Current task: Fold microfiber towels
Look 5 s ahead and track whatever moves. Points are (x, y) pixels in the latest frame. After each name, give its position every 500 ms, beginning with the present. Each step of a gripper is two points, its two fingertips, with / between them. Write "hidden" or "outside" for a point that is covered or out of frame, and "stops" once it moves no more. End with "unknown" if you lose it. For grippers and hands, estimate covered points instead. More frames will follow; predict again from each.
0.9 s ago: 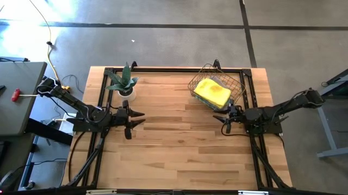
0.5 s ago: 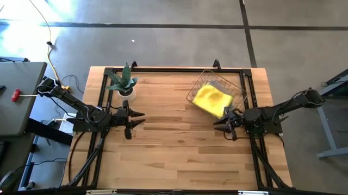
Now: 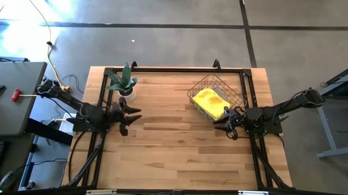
robot's left gripper: (142, 111)/(143, 116) (130, 85)/(132, 89) (112, 71)/(114, 73) (99, 64)/(102, 65) (92, 62)/(95, 62) (90, 61)/(93, 61) (90, 61)/(93, 61) (110, 68)/(113, 70) (122, 76)/(124, 79) (127, 82)/(130, 85) (128, 82)/(130, 85)
robot's right gripper: (214, 128)/(213, 124) (214, 128)/(213, 124) (215, 126)/(214, 123) (217, 115)/(217, 111) (224, 95)/(224, 92) (227, 84)/(229, 82) stops

